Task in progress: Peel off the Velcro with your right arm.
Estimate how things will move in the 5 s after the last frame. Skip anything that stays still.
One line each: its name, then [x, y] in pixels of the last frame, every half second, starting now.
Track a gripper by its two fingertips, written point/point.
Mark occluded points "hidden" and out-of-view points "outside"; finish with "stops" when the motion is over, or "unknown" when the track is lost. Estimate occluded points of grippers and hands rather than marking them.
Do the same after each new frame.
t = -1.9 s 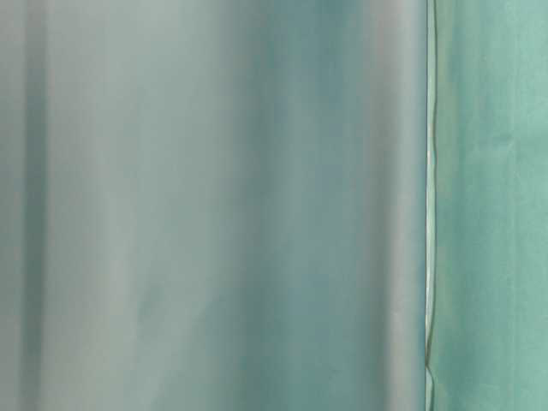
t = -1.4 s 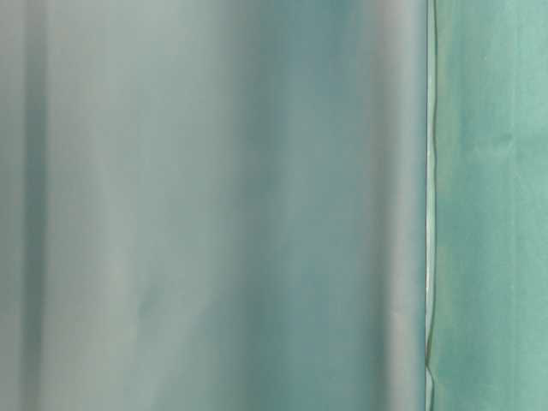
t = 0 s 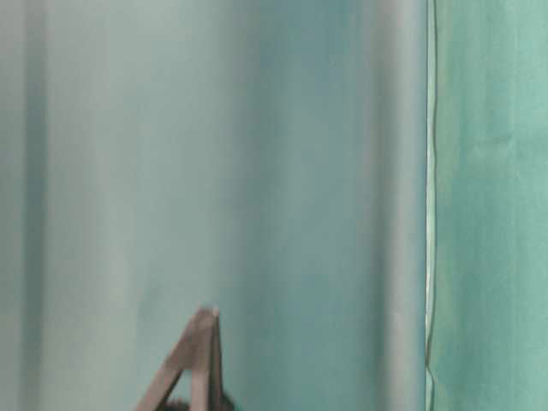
black Velcro strap bundle: hidden hidden hidden hidden hidden hidden hidden hidden [416, 182] [332, 190] [266, 201]
left gripper: [210, 308]/[213, 319] [252, 238]/[250, 249] [323, 194]/[317, 205] [435, 190]/[427, 198] [544, 186]/[533, 192] outside outside outside [432, 198]/[426, 203] [346, 202]/[343, 206] [273, 204]/[278, 211]

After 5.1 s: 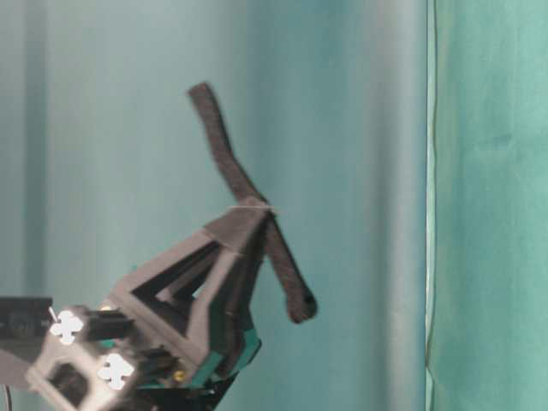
black Velcro strap bundle: [254, 204] [236, 210] [218, 216] [213, 219] [215, 220] [217, 221] [217, 221] stops
left gripper: [259, 205]/[267, 212] [236, 208]/[249, 215] [213, 210]/[231, 217] [205, 212]/[225, 219] [208, 213]/[227, 220] [211, 214]/[230, 222] [211, 214]/[230, 222] stops
right gripper: outside outside [138, 81]/[189, 59] [140, 87]/[184, 69] [144, 97]/[176, 85] [148, 107]/[169, 101] [156, 119]/[178, 114] [160, 121]/[183, 116] [164, 118]/[187, 111] stops

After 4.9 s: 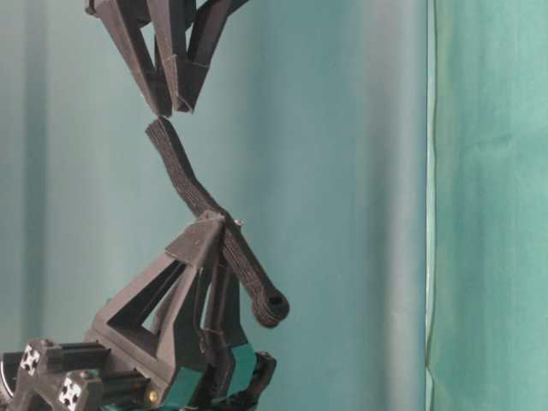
black Velcro strap bundle: [221, 221] [222, 222] [223, 222] [228, 226] [234, 229] [229, 227] [226, 224] [225, 223] [230, 223] [235, 222] [236, 222]
left gripper: [215, 216]/[234, 223] [216, 216]/[235, 223] [218, 216]/[236, 223] [225, 219]/[242, 226] [229, 222]/[246, 229] [225, 220]/[242, 228] [223, 218]/[240, 225] [221, 217]/[239, 224] [226, 216]/[244, 224] [232, 215]/[249, 223] [233, 215]/[250, 223]
right gripper: [164, 116]/[184, 110] [165, 118]/[186, 113] [166, 120]/[188, 115] [165, 125]/[187, 121] [164, 124]/[184, 122] [175, 131]/[199, 126] [169, 129]/[195, 123] [196, 134]/[220, 129] [189, 137]/[212, 134] [182, 141]/[204, 139] [177, 144]/[190, 145]

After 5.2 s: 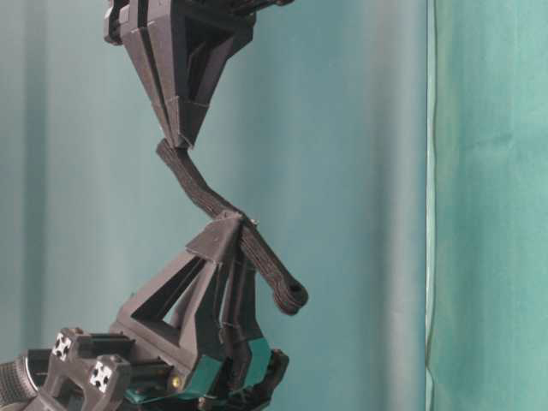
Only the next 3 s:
black Velcro strap bundle: [236, 223] [235, 223] [235, 223] [229, 217] [228, 214] stops
right gripper: [176, 146]/[184, 147] [176, 146]/[184, 147] [195, 152]/[204, 153] [209, 157]/[219, 157] [237, 175]/[247, 175] [267, 195]/[278, 194] [285, 207]/[296, 205]

